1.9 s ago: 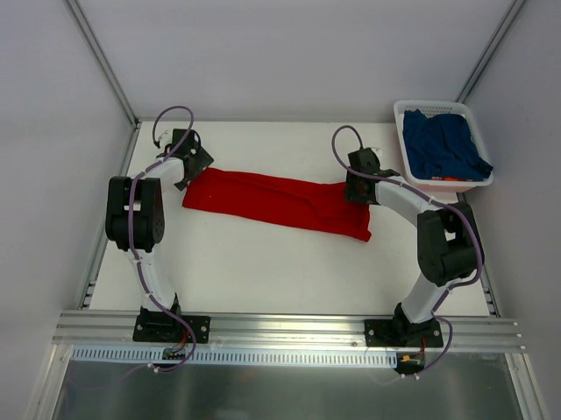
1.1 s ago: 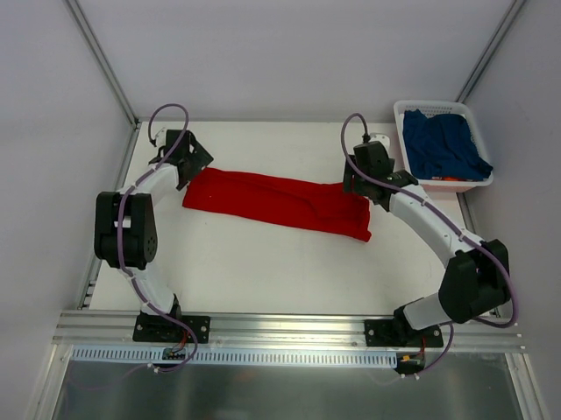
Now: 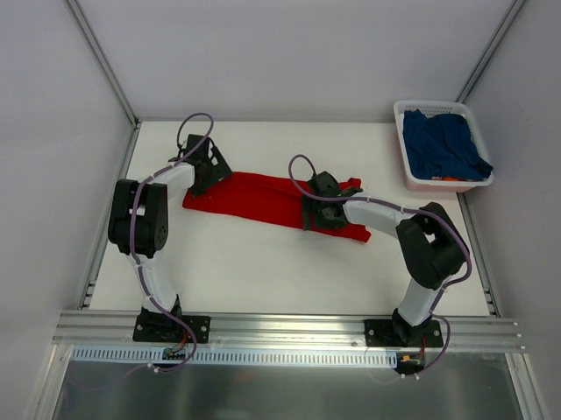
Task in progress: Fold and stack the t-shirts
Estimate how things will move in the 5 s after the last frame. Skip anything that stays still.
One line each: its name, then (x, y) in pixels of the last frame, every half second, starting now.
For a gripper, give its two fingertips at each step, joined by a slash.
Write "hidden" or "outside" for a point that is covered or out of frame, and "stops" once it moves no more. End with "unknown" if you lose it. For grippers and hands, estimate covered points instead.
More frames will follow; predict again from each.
red t-shirt: (281, 201) (281, 202) (282, 204) (287, 206) (293, 202) (294, 199) (295, 196) (296, 194) (300, 209) (300, 213) (296, 218)
robot's left gripper: (206, 189)/(228, 176) (202, 195)/(226, 185) (205, 207)/(231, 198) (212, 219)/(239, 212) (218, 224)/(245, 218) (234, 233)/(262, 228) (253, 245)/(282, 244) (279, 259)/(308, 262) (310, 281)/(339, 287) (317, 285)/(346, 290) (293, 285)/(323, 295)
robot's right gripper: (307, 227)/(330, 226) (307, 226)/(331, 225) (316, 218)/(339, 220) (314, 208)/(337, 211) (311, 200)/(334, 203) (311, 188)/(333, 191) (310, 178)/(332, 181) (300, 166)/(321, 169) (289, 159)/(308, 163) (288, 159)/(306, 164) (295, 162)/(315, 165)

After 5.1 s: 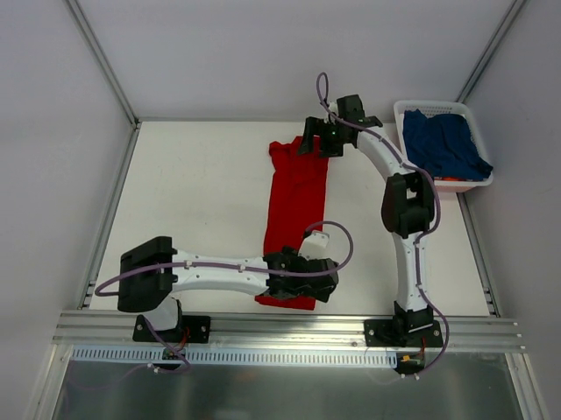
robot's left gripper: (294, 276)/(324, 288) (261, 247)/(293, 251) (234, 258)/(264, 256) (243, 269)/(271, 266) (255, 274)/(283, 271) (288, 288)/(317, 289) (273, 295)/(300, 292) (278, 295)/(305, 291) (283, 297)/(300, 293) (289, 298)/(289, 298) (280, 293)/(280, 293)
robot's right gripper: (298, 154)/(319, 156) (325, 157)/(352, 157) (345, 215)/(375, 216) (328, 251)/(357, 249) (312, 272)/(341, 267) (320, 268)/(351, 265) (332, 277)/(359, 275) (333, 284)/(352, 282) (329, 283)/(343, 282) (326, 282)/(326, 282) (326, 276)/(326, 276)

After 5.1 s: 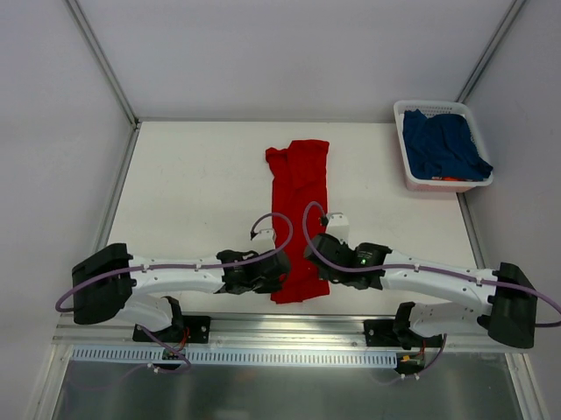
red t-shirt: (299, 220) (301, 215) (304, 213) (307, 211) (305, 209) (305, 210) (305, 211) (305, 207) stops
robot's left gripper: (279, 284)/(279, 284) (288, 260)/(288, 260) (294, 246)/(294, 246) (298, 239)/(298, 239) (288, 234)/(288, 234) (289, 230)/(289, 230) (289, 230)/(289, 230) (285, 224)/(285, 224) (273, 217)/(299, 216) (264, 222)/(292, 220) (247, 233)/(276, 228)
robot's right gripper: (323, 265)/(323, 265) (331, 253)/(331, 253) (335, 238)/(335, 238) (336, 232)/(336, 232) (338, 229)/(338, 229) (333, 229)/(333, 229) (331, 228)/(331, 228) (330, 219)/(330, 219) (324, 213)/(336, 212) (323, 208)/(339, 207) (306, 230)/(319, 227)

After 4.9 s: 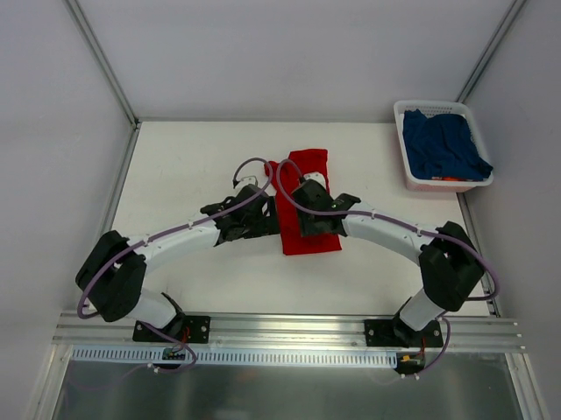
robot's left gripper: (249, 231)/(277, 227) (246, 234)/(274, 229) (245, 235)/(273, 231) (245, 236)/(273, 231) (245, 236)/(273, 231) (245, 238)/(273, 234) (248, 242)/(276, 238) (259, 245)/(286, 242) (269, 241)/(296, 239) (281, 235)/(305, 231) (289, 238)/(293, 237)
robot's right gripper: (306, 228)/(319, 225) (306, 238)/(317, 236) (308, 238)/(310, 237) (310, 226)/(310, 226) (317, 202)/(318, 202) (306, 187)/(310, 186) (304, 180)/(324, 176) (334, 215)/(355, 215) (328, 236)/(349, 236) (327, 240)/(345, 241) (331, 238)/(331, 238)

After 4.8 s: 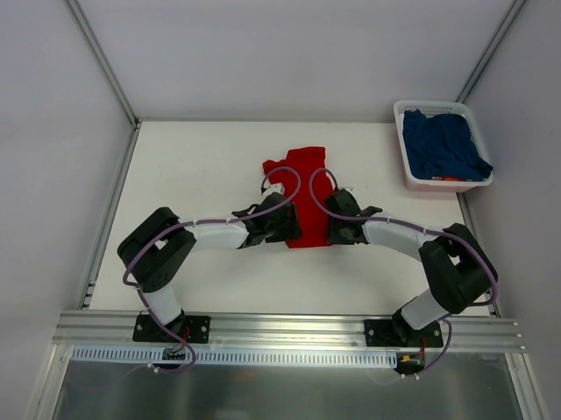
red t-shirt: (303, 198) (300, 200) (292, 215) (289, 221) (286, 217) (283, 218) (282, 215) (281, 212) (282, 208) (283, 210) (287, 213)
robot's left gripper: (285, 235)/(301, 233) (288, 241)/(289, 241) (284, 257)/(285, 257) (275, 245)/(275, 245) (266, 218)/(266, 218) (261, 209)/(261, 209) (260, 200)/(260, 200) (245, 203)/(272, 196) (238, 187)/(266, 179) (258, 197)/(284, 191) (294, 213)/(311, 203)
robot's right gripper: (331, 240)/(338, 240) (328, 240)/(328, 240) (323, 254)/(323, 254) (324, 235)/(324, 235) (318, 207)/(318, 207) (310, 198)/(310, 198) (306, 190)/(306, 190) (301, 189)/(318, 187) (311, 179)/(330, 177) (318, 197)/(338, 195) (342, 194)/(365, 195)

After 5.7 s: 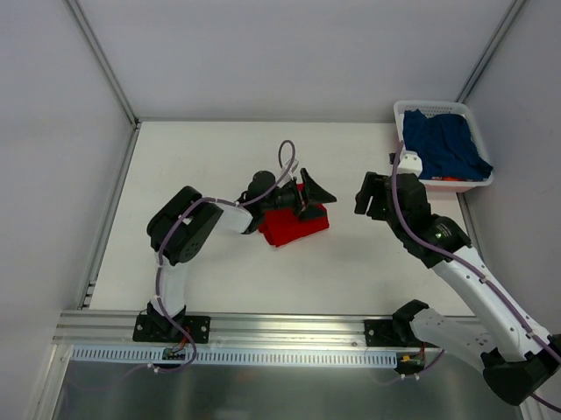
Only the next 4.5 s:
red t-shirt: (293, 217) (293, 218) (293, 220) (292, 219) (292, 219) (293, 218) (292, 216) (283, 210) (262, 194) (237, 183)
robot's left gripper: (327, 211)/(336, 197) (327, 228)/(331, 211) (330, 222)/(335, 205) (299, 216)/(313, 203) (253, 240)/(275, 225) (252, 238)/(275, 224) (271, 228)/(273, 227) (260, 211)/(262, 210) (239, 192)/(241, 191) (211, 181)/(213, 181)
robot's right gripper: (359, 195)/(383, 198) (362, 195)/(386, 198) (361, 195)/(386, 198) (361, 195)/(385, 198) (358, 198)/(382, 200) (356, 201)/(380, 203) (357, 201)/(380, 203) (357, 203)/(381, 205) (363, 204)/(386, 206) (365, 207)/(388, 209)

